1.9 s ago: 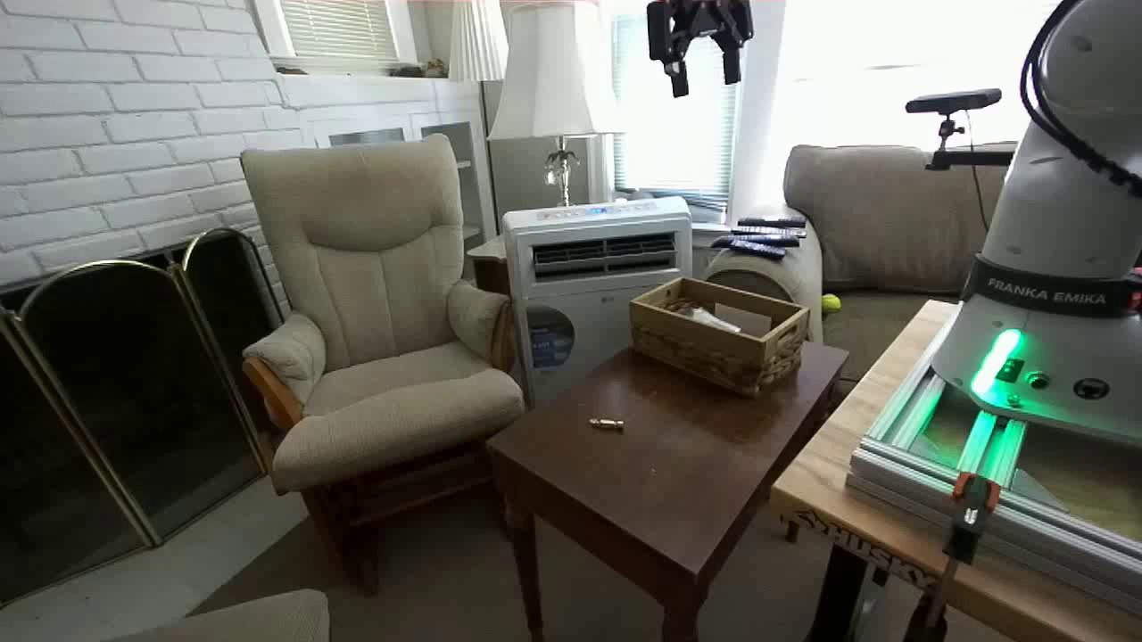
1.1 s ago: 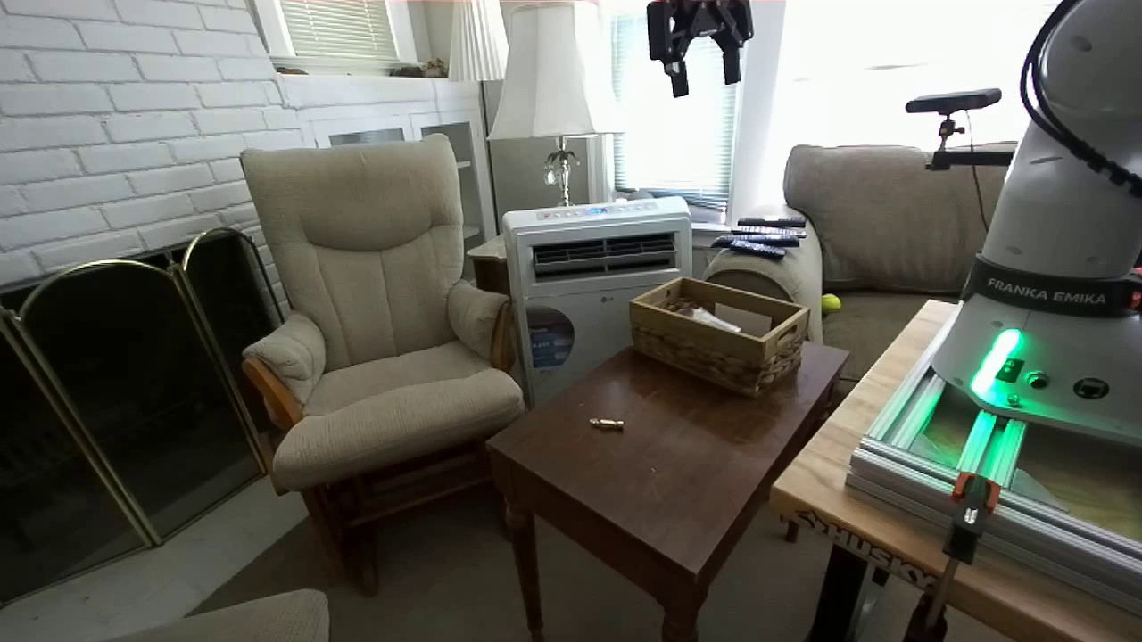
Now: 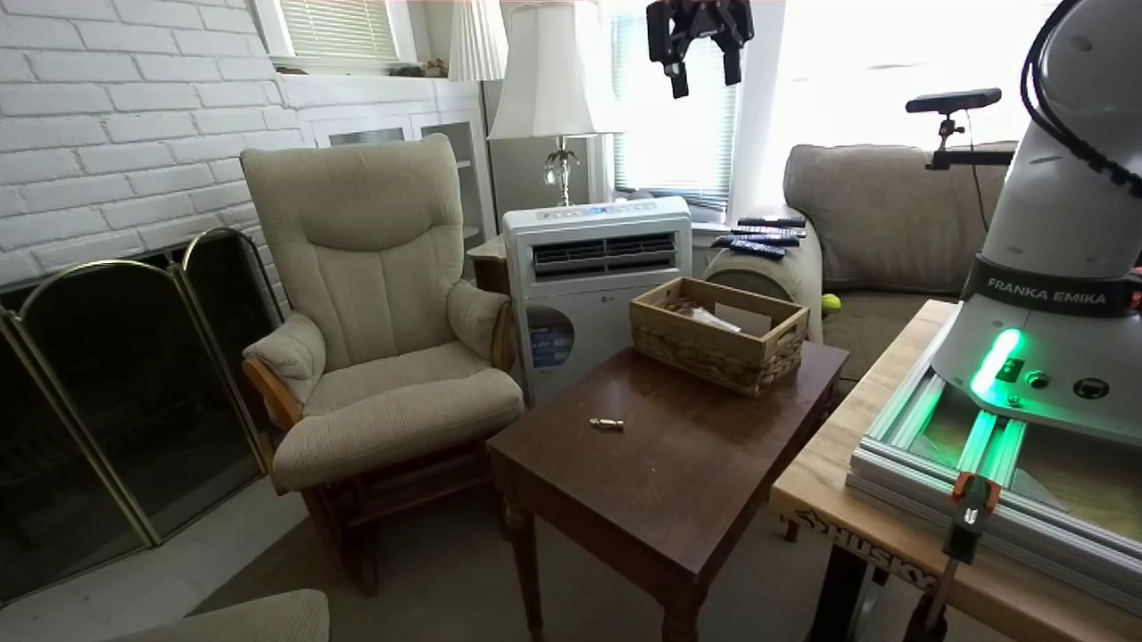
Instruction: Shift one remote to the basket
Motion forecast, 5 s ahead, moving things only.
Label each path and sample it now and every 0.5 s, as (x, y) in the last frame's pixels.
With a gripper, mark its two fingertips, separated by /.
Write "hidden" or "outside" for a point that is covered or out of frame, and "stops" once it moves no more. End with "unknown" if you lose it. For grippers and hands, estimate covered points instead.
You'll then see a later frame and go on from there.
gripper: (731, 84)/(683, 98) (696, 118)/(648, 128) (665, 131)/(624, 135) (667, 134)/(628, 138) (667, 141)/(630, 145) (684, 146)/(643, 148) (699, 155)/(657, 157) (707, 166)/(666, 167) (727, 172)/(687, 173) (729, 172)/(693, 175) (727, 171)/(695, 181)

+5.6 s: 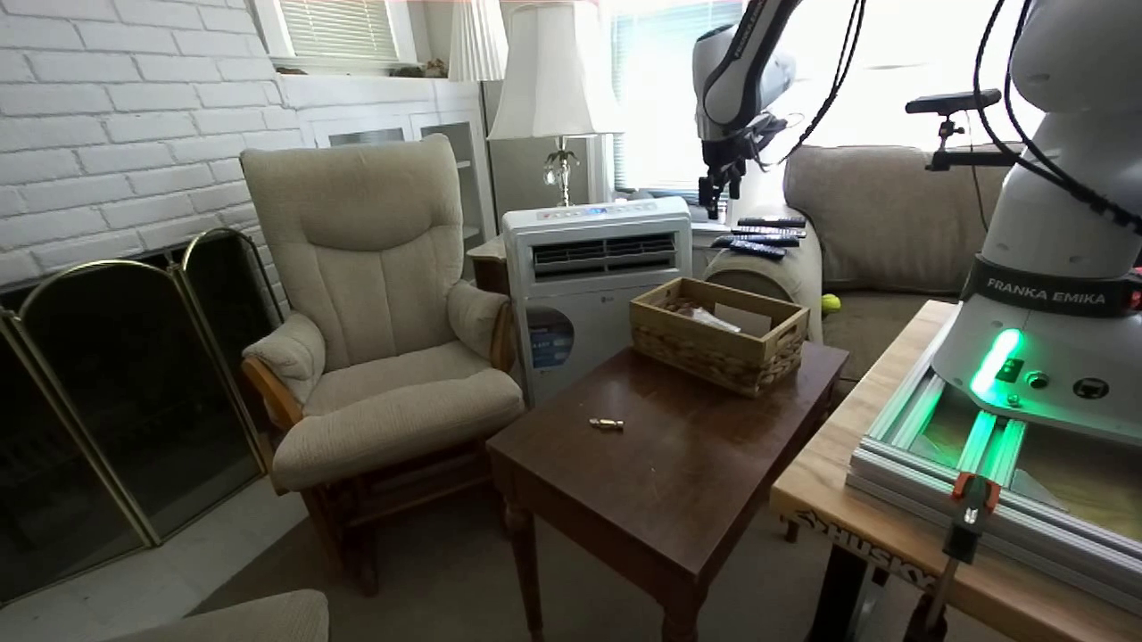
gripper: (733, 198)/(714, 218) (737, 218)/(723, 236) (750, 222)/(736, 242) (759, 232)/(745, 252) (756, 232)/(742, 253) (753, 231)/(740, 252) (754, 240)/(743, 259) (748, 247)/(742, 258) (748, 247)/(743, 257) (751, 237)/(746, 247) (736, 241)/(732, 251)

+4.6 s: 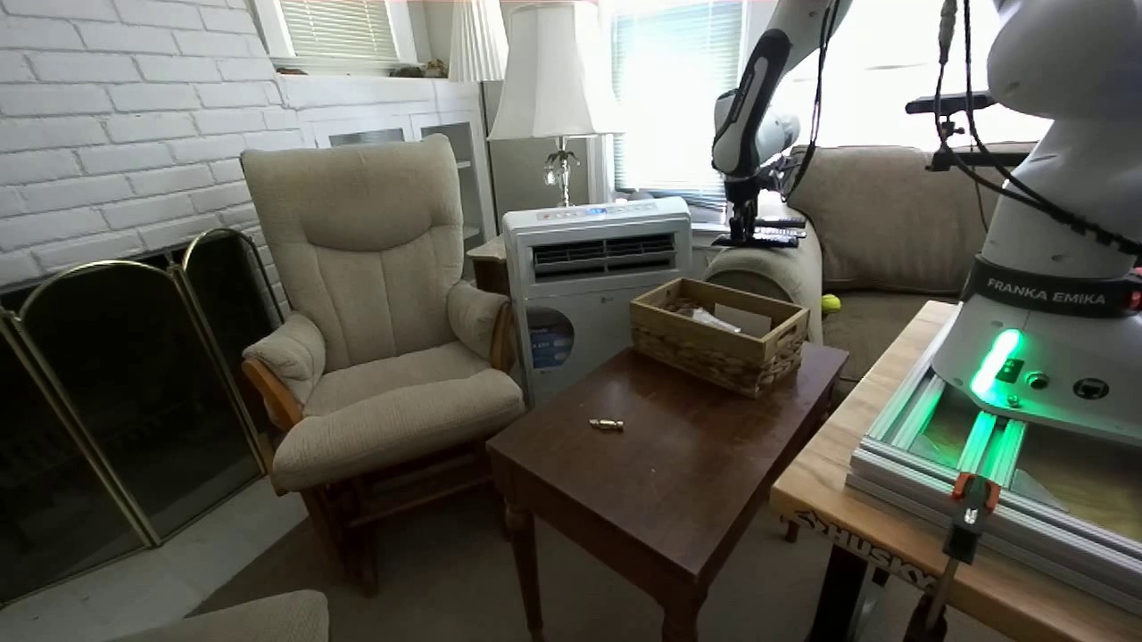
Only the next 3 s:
black remote control: (758, 243) (747, 246) (734, 257) (729, 268) (727, 278) (718, 289) (707, 294)
gripper: (750, 237)/(745, 246) (733, 243)/(729, 252) (717, 256)/(715, 266) (709, 273)/(706, 283) (716, 277)/(711, 287) (706, 293)/(695, 301) (694, 293)/(682, 301)

